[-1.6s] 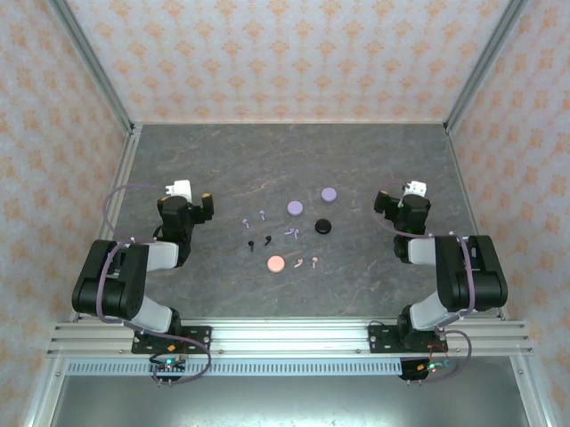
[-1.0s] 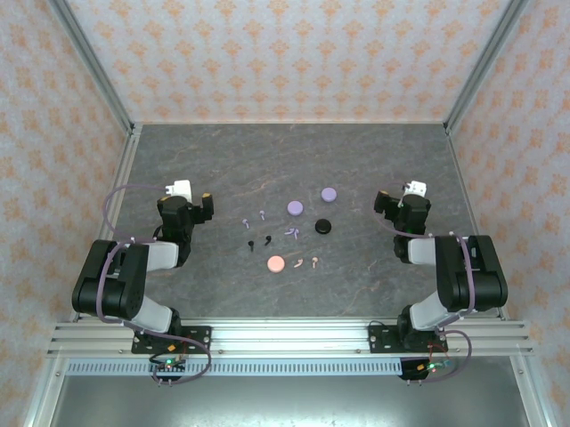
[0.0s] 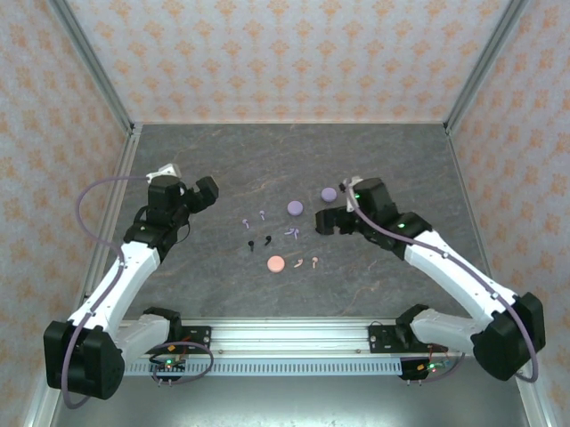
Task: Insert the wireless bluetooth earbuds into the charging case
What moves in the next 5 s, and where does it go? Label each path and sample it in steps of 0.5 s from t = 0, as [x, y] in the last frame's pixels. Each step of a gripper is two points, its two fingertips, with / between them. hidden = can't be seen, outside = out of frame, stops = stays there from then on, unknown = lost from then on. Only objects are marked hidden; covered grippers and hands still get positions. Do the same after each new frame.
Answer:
pink charging case: [276, 264] [276, 264] [276, 264] [276, 264] hidden hidden hidden hidden hidden hidden [289, 193]
robot's left gripper: [181, 196]/[209, 183] [176, 199]/[204, 184] [173, 199]/[201, 184] [173, 199]/[201, 184] [173, 197]/[201, 182] [191, 179]/[219, 168] [248, 183]/[266, 184] [276, 202]/[289, 206] [286, 204]/[294, 207] [291, 206]/[294, 207] [286, 199]/[289, 200]
robot's right gripper: [321, 217]/[351, 210] [266, 260]/[292, 246] [267, 270]/[289, 255] [269, 270]/[287, 259] [271, 269]/[284, 261] [287, 233]/[298, 223] [294, 208]/[303, 194] [291, 207]/[299, 192] [290, 208]/[298, 193] [290, 211]/[298, 194] [298, 217]/[318, 185]

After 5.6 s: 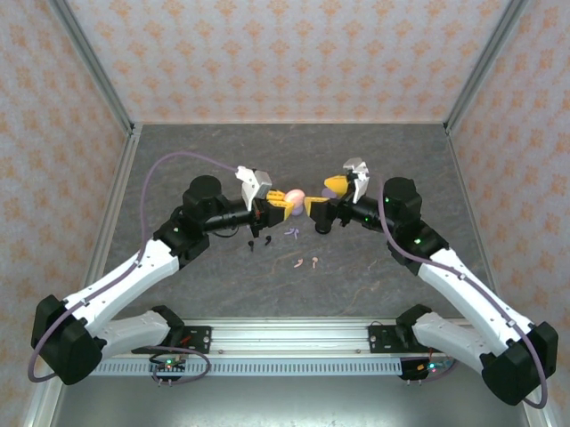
pink charging case: [294, 197] [294, 196] [293, 195] [286, 199] [265, 200] [258, 197] stops
pink earbud: [298, 263] [298, 263] [298, 263] [298, 263] [298, 263] hidden hidden [299, 265] [302, 272] [304, 278] [304, 278]
robot's left gripper: [290, 200]/[292, 204] [290, 198]/[292, 201] [293, 202]/[295, 205] [283, 206]/[286, 210] [256, 203]/[259, 207] stops
robot's right gripper: [307, 199]/[325, 183] [304, 196]/[321, 182] [301, 185]/[320, 172] [319, 194]/[336, 183] [307, 242]/[319, 240] [294, 260]/[301, 258] [293, 260]/[300, 258] [290, 257]/[297, 256] [289, 258]/[298, 256] [292, 265]/[301, 261] [305, 257]/[315, 253]

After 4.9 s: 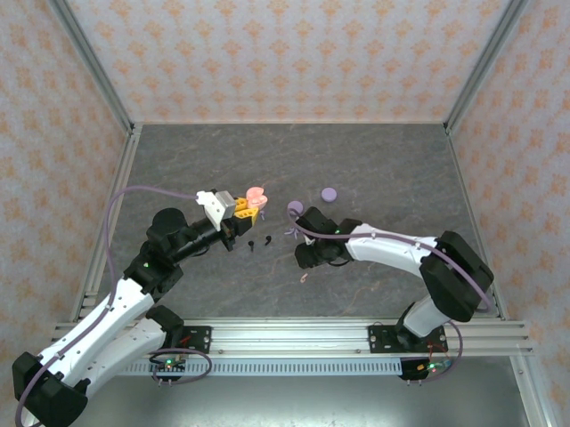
pink charging case: [256, 198] [256, 199] [258, 198] [260, 197] [271, 194] [279, 191] [281, 190] [281, 190] [281, 190] [281, 190] [274, 189]
robot's left gripper: [254, 204]/[256, 208] [254, 205]/[256, 209] [254, 206]/[256, 210] [256, 205]/[259, 208] [271, 197]/[274, 201] [278, 198]/[280, 202] [279, 197]/[281, 201] [279, 196]/[281, 200] [279, 197]/[282, 200] [279, 197]/[282, 201] [266, 190]/[269, 193]
robot's right gripper: [302, 258]/[312, 255] [309, 261]/[318, 259] [310, 262]/[318, 260] [311, 247]/[316, 246] [303, 191]/[308, 190] [292, 181]/[297, 180] [289, 180]/[294, 180] [287, 183]/[292, 182] [285, 187]/[289, 187] [287, 190]/[304, 185] [309, 227]/[323, 223]

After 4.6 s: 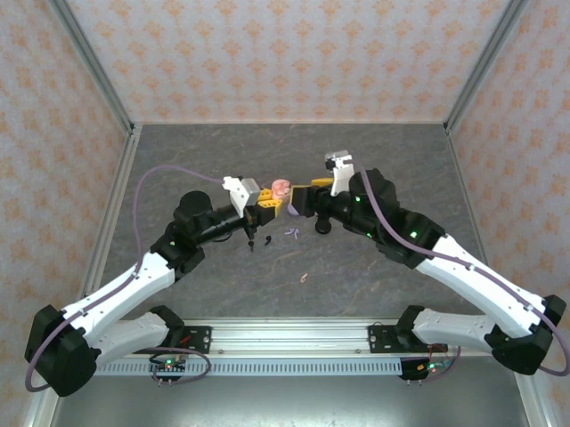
pink charging case: [281, 190] [273, 189] [265, 187] [261, 187] [259, 187] [257, 187] stops
pink earbud: [284, 190] [277, 189] [269, 187] [266, 187] [264, 187] stops
pink earbud: [304, 278] hidden hidden hidden hidden hidden hidden [289, 262] hidden hidden hidden
robot's left gripper: [279, 196]/[281, 200] [264, 189]/[267, 193] [260, 192]/[263, 195] [259, 193]/[262, 196] [258, 194]/[262, 197] [254, 193]/[257, 197] stops
robot's right gripper: [293, 188]/[312, 183] [308, 243]/[320, 240] [303, 285]/[313, 283] [295, 286]/[305, 284] [280, 269]/[290, 266] [281, 257]/[292, 252] [286, 258]/[299, 253] [283, 254]/[296, 249] [284, 263]/[297, 256] [290, 267]/[301, 261] [288, 264]/[297, 260]

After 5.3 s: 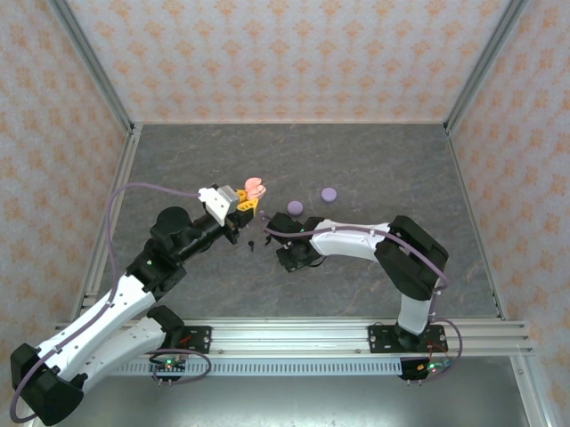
pink charging case: [255, 189] [256, 189] [268, 188] [274, 188] [275, 188] stops
pink earbud: [260, 189] [261, 188] [272, 187] hidden hidden hidden hidden hidden hidden hidden hidden
robot's left gripper: [252, 195]/[256, 199] [254, 195]/[257, 198] [266, 194]/[269, 197] [275, 195]/[277, 198] stops
robot's right gripper: [290, 263]/[296, 260] [289, 237]/[293, 235] [294, 190]/[298, 187] [275, 183]/[279, 179] [275, 183]/[278, 179] [275, 183]/[278, 180] [277, 185]/[280, 181] [279, 186]/[281, 183] [280, 188]/[282, 185] [281, 189]/[284, 185] [278, 193]/[284, 185]

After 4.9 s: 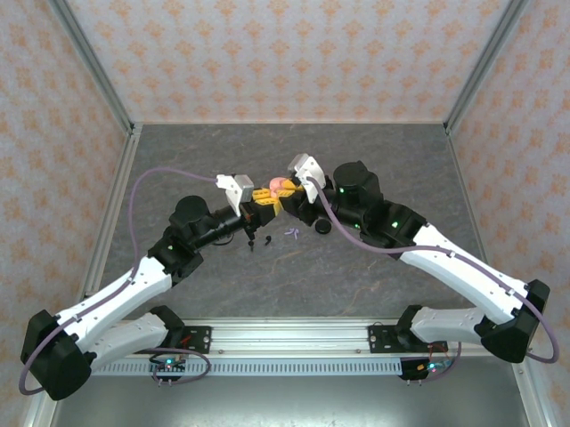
robot's right gripper: [278, 192]/[284, 186] [274, 191]/[286, 177] [288, 176]/[307, 162] [302, 189]/[316, 181] [295, 194]/[308, 186] [292, 195]/[304, 188] [290, 194]/[303, 187] [289, 195]/[302, 187] [294, 194]/[307, 187] [292, 191]/[305, 183] [287, 193]/[300, 186]

